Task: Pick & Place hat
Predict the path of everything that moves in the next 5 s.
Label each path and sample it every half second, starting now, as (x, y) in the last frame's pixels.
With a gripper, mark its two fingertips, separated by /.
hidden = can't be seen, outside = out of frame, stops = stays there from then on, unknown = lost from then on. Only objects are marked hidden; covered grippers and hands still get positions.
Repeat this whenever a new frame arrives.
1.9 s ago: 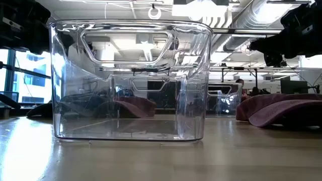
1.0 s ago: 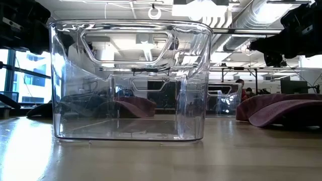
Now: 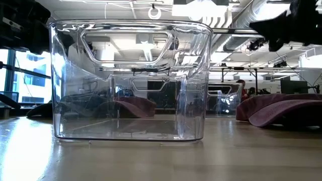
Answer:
maroon baseball cap: (284, 110) (284, 110) (284, 110) (282, 111) (276, 110) (259, 98) (232, 76) (243, 94) (251, 104) (256, 109) (252, 96)
robot's right gripper: (249, 24)/(249, 25) (240, 31)/(240, 32) (279, 64)/(283, 69) (297, 113)/(307, 115) (290, 119)/(292, 122) (253, 69)/(254, 69) (239, 50)/(239, 50) (279, 88)/(277, 89) (317, 78)/(284, 84) (310, 135)/(281, 124) (279, 104)/(274, 104)

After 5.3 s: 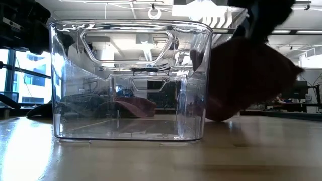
maroon baseball cap: (245, 77) (216, 54) (205, 63) (206, 87) (204, 93) (204, 95) (204, 97) stops
robot's right gripper: (246, 45)/(245, 46) (213, 7)/(213, 8) (207, 41)/(207, 41) (204, 61)/(203, 61) (202, 71)/(201, 70) (206, 71)/(204, 67) (194, 75)/(195, 75) (195, 76)/(195, 76) (188, 41)/(188, 41) (288, 19)/(288, 20) outside

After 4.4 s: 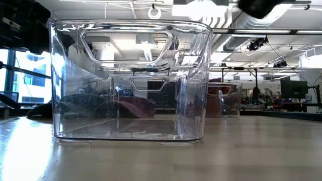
dark green baseball cap: (71, 106) (71, 106) (71, 106) (71, 106) (71, 106) (71, 107) (71, 105) (83, 89) (97, 70) (112, 50) (120, 46)
robot's left gripper: (75, 42)/(75, 42) (73, 40)/(73, 40) (85, 51)/(85, 51) (81, 54)/(81, 54) (65, 84)/(73, 86) (59, 105)/(67, 106) (65, 102)/(65, 102) (79, 53)/(79, 53) (77, 19)/(77, 19) (97, 21)/(97, 21) (107, 17)/(107, 17)
robot's right gripper: (262, 13)/(262, 13) outside outside outside/(318, 6) outside outside outside outside outside outside (126, 3)/(134, 14)

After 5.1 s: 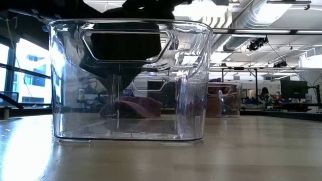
dark green baseball cap: (121, 46) (131, 33) (142, 24) (155, 33) (152, 58) (148, 68) (147, 68) (148, 70) stops
clear plastic bin: (130, 81) (131, 81) (131, 81) (131, 81) (129, 81) (130, 82) (130, 82) (131, 82) (131, 82) (147, 84) (150, 84)
robot's left gripper: (109, 18)/(109, 18) (113, 2)/(112, 0) outside outside outside outside outside outside (98, 5)/(97, 4) (104, 5)/(103, 4) (130, 42)/(125, 43)
robot's right gripper: (124, 8)/(130, 18) outside outside outside outside (141, 23)/(140, 23) (149, 35)/(146, 31) (148, 4)/outside (174, 50)/(173, 50) (171, 62)/(170, 61) (171, 59)/(171, 59)

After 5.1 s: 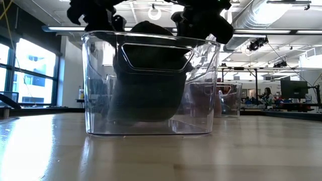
dark green baseball cap: (149, 72) (143, 69) (137, 66) (137, 71) (137, 73) (137, 73) (137, 73) (135, 73) (133, 73) (133, 73) (131, 74)
clear plastic bin: (150, 84) (156, 86) (163, 87) (163, 87) (163, 87) (163, 87) (163, 87) (161, 88) (157, 88) (157, 88) (154, 88)
robot's left gripper: (131, 48)/(124, 47) (123, 23)/(122, 22) (121, 25)/(120, 24) (105, 49)/(102, 48) (86, 48)/(87, 48) (90, 73)/(93, 73) (110, 85)/(113, 83) (118, 102)/(123, 96) (120, 101)/(122, 98) (122, 96)/(122, 96) (120, 70)/(120, 70)
robot's right gripper: (171, 59)/(171, 59) (171, 59)/(171, 59) (169, 53)/(169, 52) (170, 46)/(170, 45) (167, 48)/(167, 48) outside (248, 33)/(248, 33) (226, 70)/(226, 70) (223, 73)/(223, 73) (223, 73)/(223, 73) (213, 60)/(213, 60)

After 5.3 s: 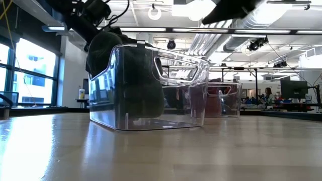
maroon baseball cap: hidden hidden hidden hidden hidden (157, 82) (161, 85) (161, 86) (163, 85) (166, 85) (167, 85)
robot's left gripper: (122, 63)/(122, 63) (133, 49)/(133, 49) (136, 46)/(136, 46) (135, 46)/(135, 46) (119, 62)/(120, 67) (120, 72)/(121, 75) (127, 50)/(128, 51) (145, 52)/(145, 55) (150, 61)/(148, 64) stops
robot's right gripper: (202, 24)/(202, 24) (171, 36)/(173, 38) (153, 54)/(155, 55) (151, 61)/(151, 61) (156, 65)/(156, 65) (154, 54)/(154, 55) (158, 54)/(158, 55) (156, 58)/(156, 59) (158, 49)/(158, 49) (171, 52)/(169, 54) (173, 65)/(169, 67)

